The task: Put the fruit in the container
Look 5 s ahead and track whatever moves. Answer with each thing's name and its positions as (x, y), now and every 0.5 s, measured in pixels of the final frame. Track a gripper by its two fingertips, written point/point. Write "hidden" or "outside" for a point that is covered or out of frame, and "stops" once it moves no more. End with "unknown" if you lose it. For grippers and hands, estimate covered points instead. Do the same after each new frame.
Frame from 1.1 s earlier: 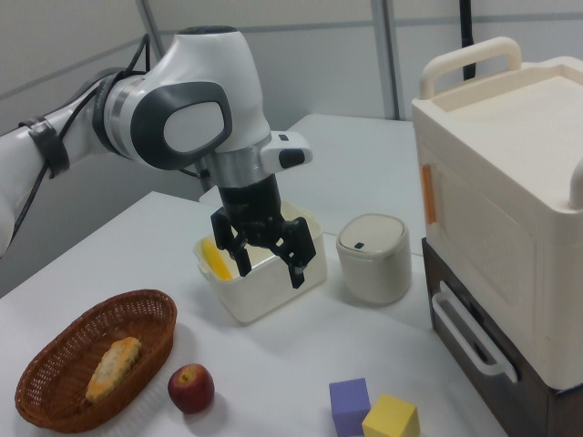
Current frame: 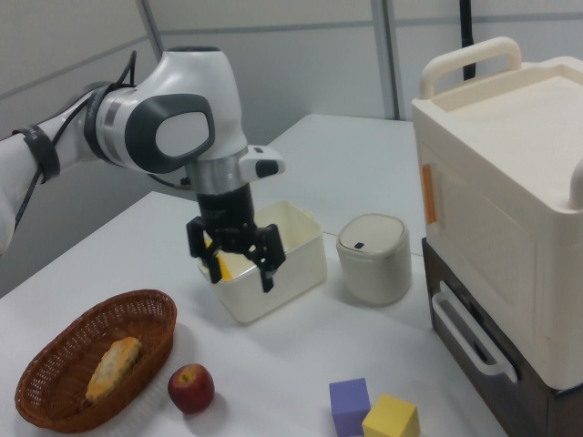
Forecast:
red apple: (191, 389) (191, 389) (191, 389) (186, 389) (181, 377) (167, 347) (140, 316) (156, 285) (182, 257) (229, 254) (276, 250)
yellow banana: (219, 263) (219, 263) (219, 263) (219, 263) (219, 263) (219, 263) (219, 263) (219, 263) (220, 263) (236, 266) (251, 269)
gripper: (270, 288)/(222, 281) (221, 312)/(176, 307) (207, 348)/(166, 342) (208, 380)/(168, 374) (199, 387)/(165, 383) (183, 335)/(149, 334) (155, 310)/(123, 310) (145, 296)/(117, 294) (189, 256)/(169, 244) (228, 231)/(207, 214) (252, 225)/(228, 205)

